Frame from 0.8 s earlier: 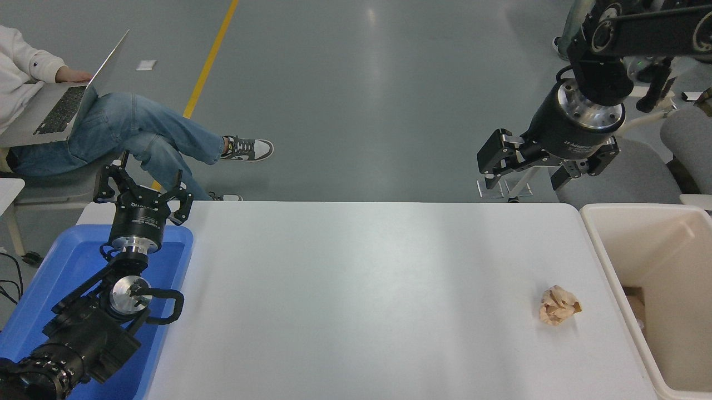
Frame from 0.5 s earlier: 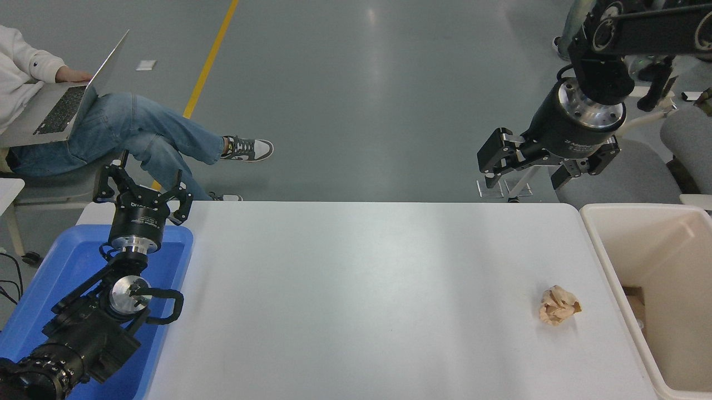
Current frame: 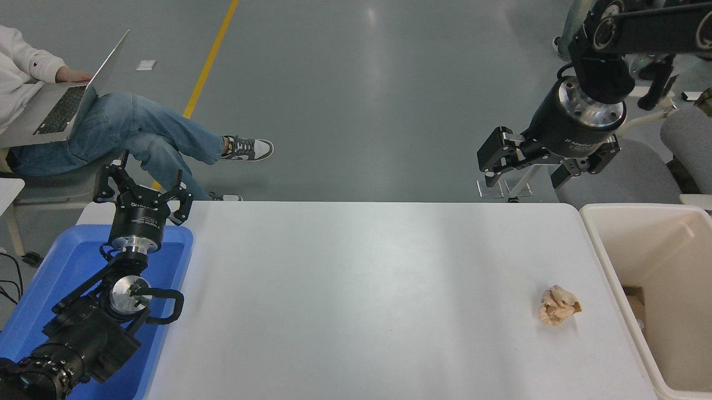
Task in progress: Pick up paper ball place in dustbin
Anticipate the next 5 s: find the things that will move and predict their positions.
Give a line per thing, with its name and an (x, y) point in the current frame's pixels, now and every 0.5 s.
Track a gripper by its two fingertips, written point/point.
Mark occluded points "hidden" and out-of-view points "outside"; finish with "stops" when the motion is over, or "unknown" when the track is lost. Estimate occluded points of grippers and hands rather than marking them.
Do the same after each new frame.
crumpled brown paper ball: (560, 306) (560, 306) (560, 306) (560, 306) (560, 306) (560, 306) (559, 307) (559, 311) (564, 311) (565, 295) (554, 244)
robot's right gripper: (494, 180)/(556, 182) (496, 184)/(556, 186) (496, 188)/(557, 191) (522, 226)/(580, 226) (543, 261)/(595, 265) (552, 288)/(600, 295) (544, 296)/(590, 307) (559, 307)/(559, 307) (567, 308)/(567, 308) (569, 289)/(569, 289) (548, 241)/(548, 241)

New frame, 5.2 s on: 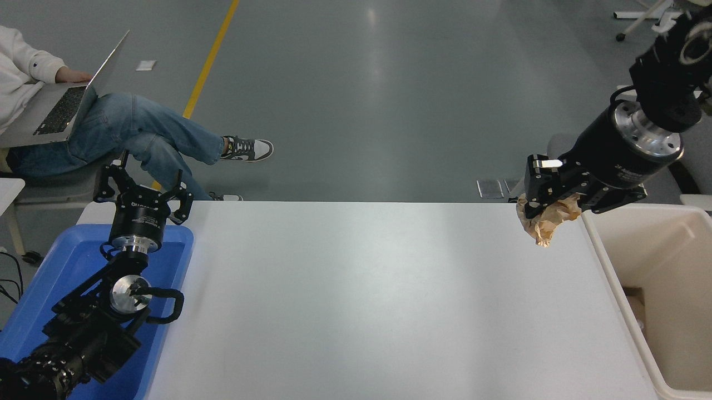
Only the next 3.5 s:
crumpled brown paper ball: (548, 218) (608, 191) (700, 210) (709, 268) (701, 284) (700, 291) hidden hidden
robot's right gripper: (543, 213)/(543, 213) (593, 191)/(593, 191) (710, 203)/(710, 203) outside outside (698, 273)/outside (695, 267)/outside (685, 228)/outside

